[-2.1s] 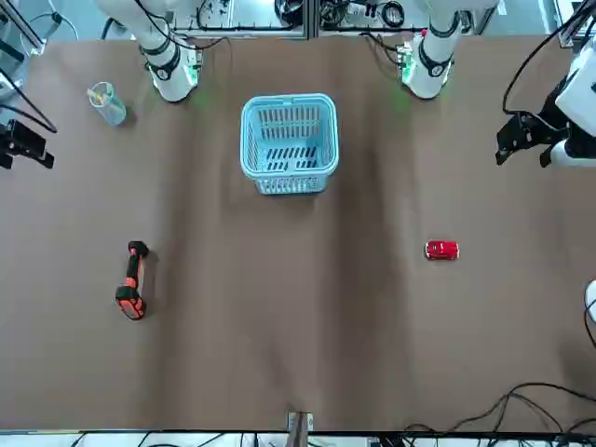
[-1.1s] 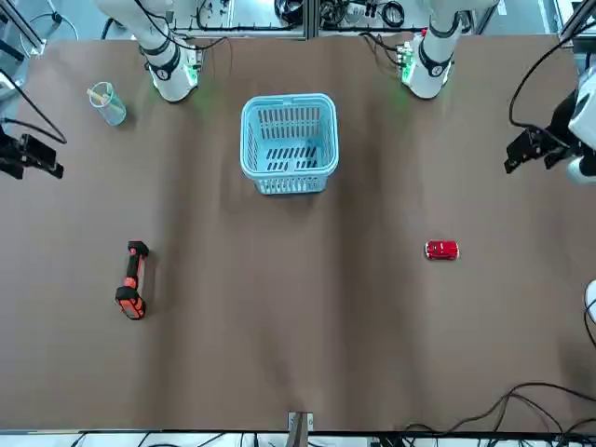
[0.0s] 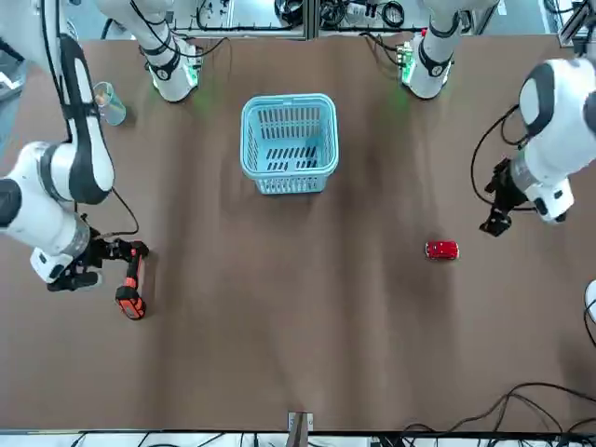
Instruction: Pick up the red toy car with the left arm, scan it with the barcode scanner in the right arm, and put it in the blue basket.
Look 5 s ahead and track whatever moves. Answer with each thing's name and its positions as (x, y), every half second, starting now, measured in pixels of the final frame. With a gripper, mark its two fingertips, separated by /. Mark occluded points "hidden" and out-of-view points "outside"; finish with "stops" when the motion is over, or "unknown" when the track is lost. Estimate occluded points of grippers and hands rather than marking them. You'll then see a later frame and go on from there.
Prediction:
red toy car: (441, 250) (441, 250) (441, 250) (441, 250) (441, 250) (441, 249) (437, 251) (420, 251) (385, 247) (345, 244) (323, 230)
black and orange barcode scanner: (132, 283) (132, 283) (132, 283) (133, 283) (134, 283) (134, 283) (146, 276) (167, 262) (197, 240) (228, 215) (240, 204)
left gripper: (133, 260)/(133, 249) (138, 269)/(138, 256) (142, 275)/(141, 261) (143, 276)/(142, 264) (141, 276)/(140, 266) (141, 276)/(140, 266) (151, 271)/(149, 262) (168, 259)/(165, 249) (194, 238)/(191, 229) (224, 218)/(221, 209) (236, 210)/(233, 200)
right gripper: (495, 237)/(481, 228) (476, 256)/(465, 245) (464, 266)/(456, 248) (456, 268)/(450, 243) (452, 267)/(447, 242) (450, 262)/(447, 241) (445, 263)/(442, 243) (429, 263)/(426, 243) (394, 259)/(392, 238) (355, 256)/(353, 235) (331, 242)/(330, 221)

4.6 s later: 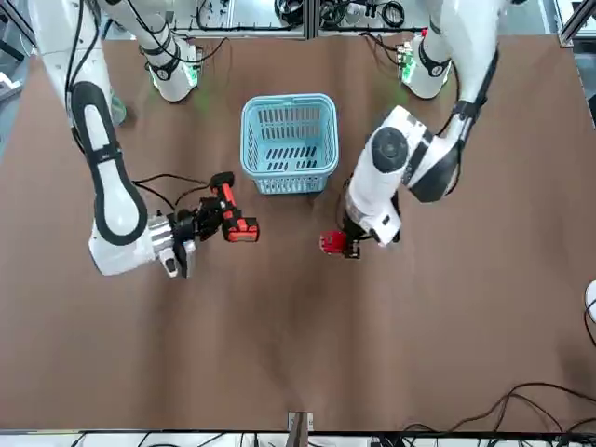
red toy car: (337, 243) (319, 226) (304, 213) (302, 214) (298, 201) (291, 167) (288, 132) (292, 134) (290, 144) (284, 149) (282, 153)
black and orange barcode scanner: (234, 210) (241, 203) (249, 196) (253, 197) (231, 207) (182, 224) (110, 245) (99, 264) (111, 284) (117, 286) (122, 285)
left gripper: (230, 214)/(227, 205) (237, 208)/(234, 199) (245, 204)/(242, 194) (249, 205)/(246, 195) (227, 213)/(224, 204) (177, 224)/(175, 215) (108, 239)/(106, 230) (100, 258)/(99, 249) (115, 277)/(114, 268) (121, 280)/(120, 270) (127, 280)/(126, 270)
right gripper: (347, 255)/(346, 235) (327, 238)/(326, 218) (311, 225)/(311, 205) (309, 225)/(309, 206) (304, 212)/(304, 192) (294, 178)/(294, 159) (291, 141)/(291, 124) (295, 144)/(295, 127) (293, 153)/(293, 136) (284, 159)/(287, 143) (281, 162)/(285, 146)

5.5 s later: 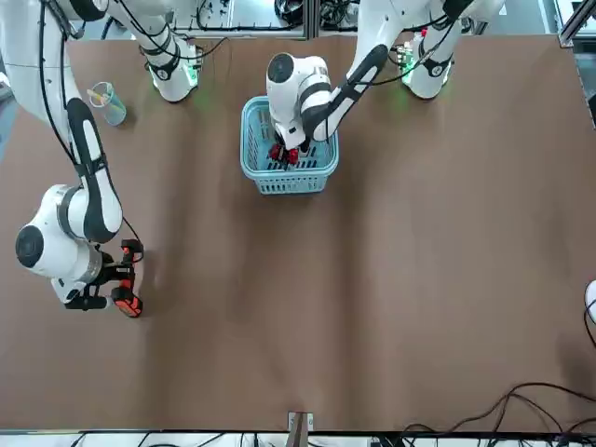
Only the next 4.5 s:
left gripper: (133, 277)/(132, 268) (135, 278)/(135, 264) (137, 279)/(136, 264) (132, 277)/(131, 264) (111, 275)/(112, 265) (80, 272)/(82, 263) (52, 242)/(55, 232) (43, 198)/(45, 187) (42, 183)/(46, 171) (44, 173)/(48, 162)
right gripper: (283, 164)/(286, 148) (282, 167)/(282, 149) (283, 167)/(281, 149) (287, 161)/(283, 146) (307, 162)/(299, 151) (350, 177)/(341, 166) (409, 179)/(401, 167) (467, 152)/(463, 142) (489, 140)/(486, 131) (503, 134)/(501, 124)

